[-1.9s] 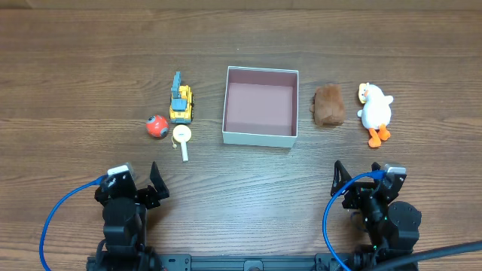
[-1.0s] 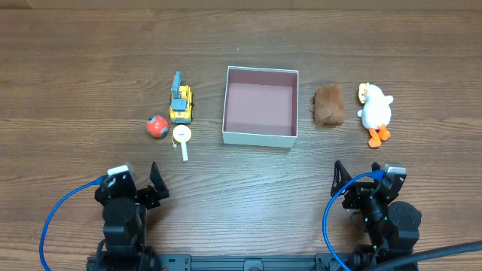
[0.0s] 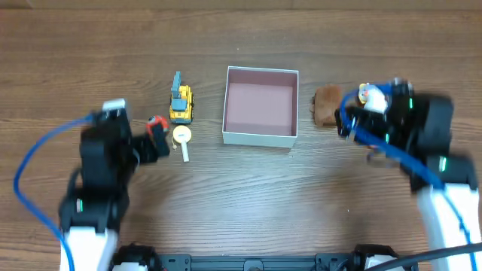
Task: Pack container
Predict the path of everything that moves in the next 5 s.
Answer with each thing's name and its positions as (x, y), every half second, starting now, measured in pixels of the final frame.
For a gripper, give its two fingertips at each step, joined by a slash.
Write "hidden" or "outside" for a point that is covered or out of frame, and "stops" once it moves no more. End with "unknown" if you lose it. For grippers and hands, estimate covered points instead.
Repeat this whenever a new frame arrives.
brown plush toy: (328, 105) (328, 105) (330, 100) (329, 79) (291, 75) (248, 91) (240, 99) (236, 102) stops
white plush duck: (375, 114) (375, 114) (375, 114) (375, 114) (375, 114) (375, 114) (375, 114) (375, 114) (373, 114) (363, 113) (354, 105)
robot's left gripper: (120, 131)/(161, 123) (141, 106)/(176, 97) stops
robot's right gripper: (337, 110)/(373, 117) (327, 82)/(360, 91) (314, 106)/(347, 114) (329, 107)/(336, 109) (275, 84)/(283, 86) (245, 102)/(256, 104) (224, 102)/(257, 106) (247, 87)/(284, 88) (378, 80)/(411, 95) (354, 109)/(375, 119) (353, 106)/(362, 109)

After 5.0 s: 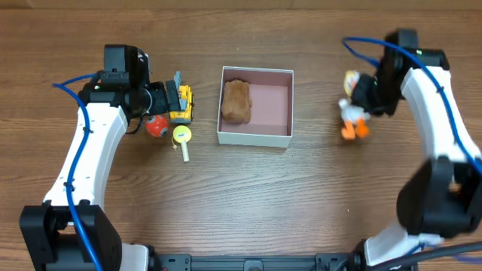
white plush duck: (354, 105) (272, 93) (274, 102) (276, 110) stops
yellow toy excavator: (181, 100) (181, 100) (181, 100) (181, 100) (181, 100) (181, 100) (179, 102) (174, 79) (223, 67) (252, 108) (252, 119)
robot's left gripper: (142, 106)/(177, 98) (142, 106)/(177, 98) (142, 106)/(177, 98) (142, 106)/(177, 98) (156, 92)/(182, 86) (166, 96)/(196, 95) (171, 111)/(190, 110) (165, 94)/(186, 93) (226, 75)/(248, 79) (238, 102)/(249, 120) (243, 108)/(244, 128)
robot's right gripper: (353, 106)/(362, 109) (270, 93)/(279, 94) (265, 99)/(290, 105) (275, 72)/(314, 79) (373, 60)/(403, 86) (381, 66)/(409, 94) (381, 67)/(409, 95) (380, 70)/(409, 97) stops

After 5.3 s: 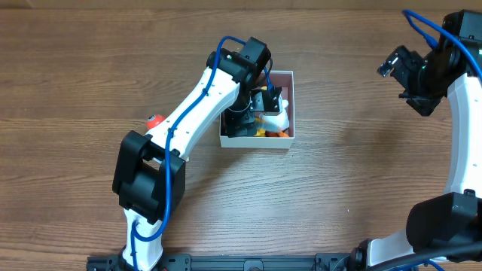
red toy ball: (157, 126) (157, 126) (157, 127) (157, 127) (157, 127) (154, 127) (189, 105) (249, 68) hidden (255, 90) (255, 90)
robot's left gripper: (240, 102)/(245, 135) (230, 88)/(248, 123) (152, 112)/(189, 115) (120, 117)/(164, 113) (139, 131)/(174, 124) (146, 137)/(169, 133) (147, 107)/(158, 107) (238, 77)/(252, 83) (248, 96)/(269, 106) (219, 70)/(256, 87) (161, 119)/(194, 118)

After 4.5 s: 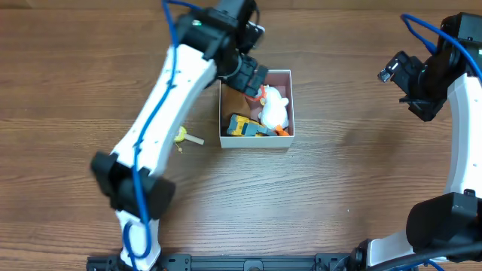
yellow rattle drum with handle: (185, 136) (185, 136) (185, 136) (184, 138) (183, 111) hidden hidden hidden hidden (263, 105) (263, 105)
robot's left gripper: (219, 70)/(256, 87) (161, 119)/(194, 118) (188, 149)/(204, 140) (187, 148)/(196, 140) (188, 134)/(190, 133) (242, 78)/(246, 79) (267, 114)/(271, 115) (253, 117)/(275, 118) (123, 67)/(168, 56) (52, 92)/(117, 76) (53, 92)/(118, 76)
robot's right gripper: (381, 79)/(410, 106) (381, 79)/(410, 106) (381, 80)/(411, 107) (382, 80)/(412, 108) (381, 81)/(411, 108) (382, 80)/(412, 108) (381, 81)/(411, 108) (381, 82)/(411, 109) (400, 64)/(442, 81) (412, 152)/(474, 149) (407, 157)/(466, 155)

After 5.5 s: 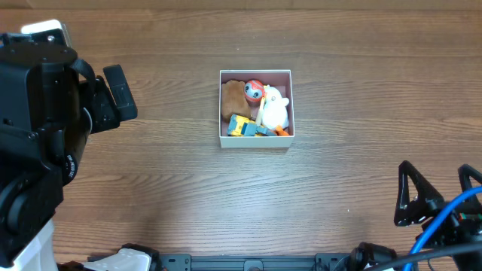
robot's left gripper: (53, 92)/(118, 76) (53, 92)/(118, 76) (53, 92)/(118, 76) (53, 92)/(118, 76) (53, 92)/(118, 76) (53, 91)/(118, 76) (21, 78)/(80, 52) (77, 146)/(119, 127) (111, 162)/(148, 150) (117, 165)/(152, 155) (117, 165)/(152, 155)
robot's right gripper: (403, 164)/(460, 166) (370, 160)/(415, 160) (341, 163)/(379, 162) (345, 163)/(382, 166) (344, 168)/(381, 172) stops

